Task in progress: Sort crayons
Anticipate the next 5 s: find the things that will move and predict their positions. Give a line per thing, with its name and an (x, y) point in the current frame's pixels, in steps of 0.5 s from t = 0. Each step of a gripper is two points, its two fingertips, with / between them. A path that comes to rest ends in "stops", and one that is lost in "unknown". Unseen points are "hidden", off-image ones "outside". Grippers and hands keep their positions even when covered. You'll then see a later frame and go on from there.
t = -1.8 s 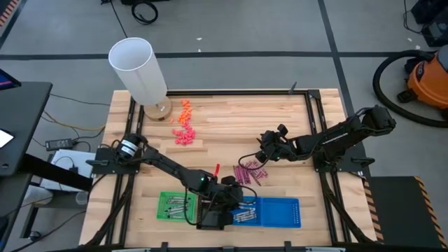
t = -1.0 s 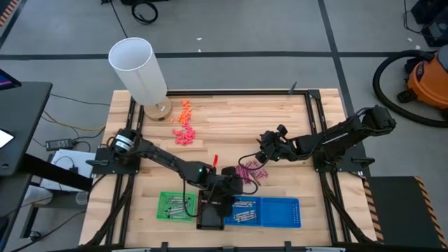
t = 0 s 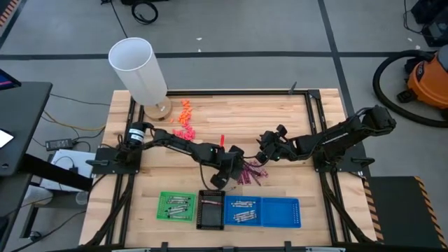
pink crayon: hidden hidden (236, 175) (238, 174) (243, 169) (249, 165) (252, 162) (251, 162) (247, 163) (260, 188) (279, 206)
robot's left gripper: (237, 167)/(234, 172) (234, 169)/(231, 173) (229, 172)/(229, 172) (224, 171)/(224, 172) (222, 162)/(222, 163) (234, 161)/(234, 161) (240, 160)/(240, 161) (241, 160)/(241, 161) (237, 157)/(237, 165) (231, 168)/(230, 176) (233, 172)/(232, 179)
robot's right gripper: (257, 140)/(260, 136) (257, 140)/(260, 137) (256, 141)/(259, 138) (255, 143)/(258, 139) (246, 160)/(247, 155) (247, 163)/(248, 156) (247, 164)/(248, 157) (248, 162)/(248, 160) (249, 164)/(249, 162) (263, 188)/(263, 186) (281, 207)/(280, 205)

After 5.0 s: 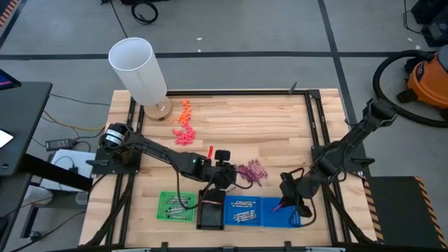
pink crayon: (242, 173) (242, 173) (242, 173) (242, 173) (242, 173) (242, 172) (242, 172) (239, 170) (237, 169) (240, 174) (246, 163)
pink crayon: (250, 172) (250, 172) (250, 172) (250, 172) (250, 172) (250, 172) (250, 172) (264, 161) (274, 159) (274, 159) hidden
pile of pink crayons: (252, 172) (252, 172) (252, 172) (252, 172) (252, 172) (252, 172) (252, 172) (265, 160) (276, 157) stops
robot's left gripper: (233, 172)/(232, 179) (235, 169)/(235, 176) (241, 170)/(240, 177) (240, 164)/(237, 170) (240, 162)/(237, 168) (238, 163)/(235, 169) (237, 164)/(234, 169) (232, 168)/(231, 168) (230, 166)/(230, 166) (234, 174)/(233, 175) (239, 161)/(239, 162)
robot's right gripper: (281, 207)/(280, 205) (283, 210)/(282, 207) (274, 196)/(273, 191) (265, 173)/(265, 168) (263, 174)/(264, 169) (263, 174)/(264, 170) (263, 175)/(264, 170) (263, 176)/(263, 171) (288, 147)/(292, 144) (287, 147)/(290, 145) (265, 158)/(266, 154)

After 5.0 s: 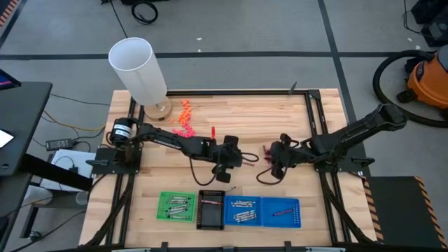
pink crayon: (246, 163) (254, 158) (255, 158) (257, 163) (262, 174) (272, 192) (275, 204) (274, 209) stops
robot's left gripper: (239, 161)/(239, 162) (247, 157)/(247, 157) (247, 156)/(247, 157) (248, 154)/(247, 158) (244, 166)/(242, 174) (239, 171)/(237, 178) (239, 170)/(237, 178) (240, 170)/(238, 178) (241, 170)/(239, 178) (231, 170)/(229, 178) (226, 174)/(223, 181)
robot's right gripper: (265, 158)/(266, 154) (259, 163)/(260, 156) (256, 160)/(257, 154) (257, 159)/(257, 158) (264, 173)/(264, 172) (278, 197)/(278, 196) (280, 201)/(280, 199) (280, 199)/(279, 194) (280, 169)/(282, 164) (283, 154)/(287, 151) (283, 147)/(286, 144)

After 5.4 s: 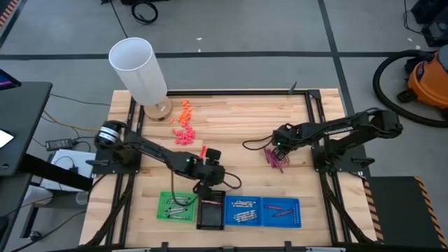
pink crayon: (276, 160) (276, 160) (276, 160) (274, 161) (260, 165) (245, 171) (237, 169) (236, 168) (231, 178) (221, 195) (209, 209)
robot's left gripper: (220, 169)/(218, 176) (214, 161)/(214, 169) (215, 163)/(214, 171) (214, 163)/(214, 171) (218, 168)/(217, 176) (226, 170)/(225, 179) (233, 168)/(232, 177) (241, 165)/(240, 173) (239, 171)/(239, 171) (217, 199)/(217, 201) (210, 208)/(208, 209)
robot's right gripper: (282, 147)/(286, 144) (281, 149)/(285, 146) (282, 149)/(283, 149) (280, 149)/(281, 148) (255, 167)/(255, 166) (240, 176)/(240, 175) (235, 171)/(235, 169) (235, 169)/(234, 167) (235, 169)/(234, 164) (243, 181)/(242, 174) (243, 179)/(242, 172)

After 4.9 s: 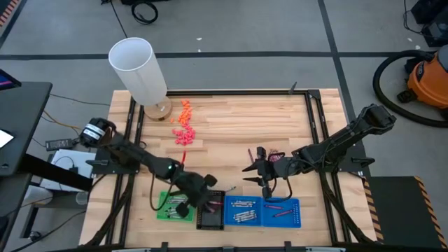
pink crayon: (209, 208) (208, 212) (207, 213) hidden hidden hidden hidden hidden hidden (203, 215) (203, 215)
robot's left gripper: (211, 207)/(209, 209) (210, 204)/(207, 206) (214, 202)/(209, 207) (214, 202)/(211, 208) (214, 201)/(211, 207) (211, 201)/(209, 205) (211, 201)/(211, 203) (207, 210)/(205, 211) (210, 212)/(204, 214) (227, 177)/(221, 181) (233, 177)/(232, 183)

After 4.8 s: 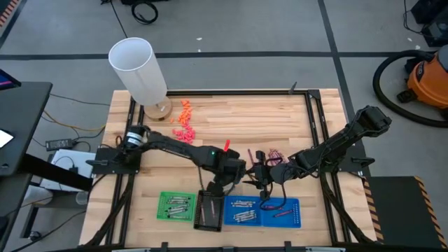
robot's left gripper: (230, 174)/(227, 179) (235, 181)/(234, 190) (232, 183)/(231, 192) (230, 182)/(230, 190) (230, 184)/(230, 185) (227, 182)/(227, 182) (216, 182)/(216, 182) (201, 193)/(200, 194) (189, 197)/(189, 198) (181, 202)/(181, 203) (180, 202)/(180, 207)
robot's right gripper: (243, 182)/(242, 175) (250, 175)/(250, 168) stops

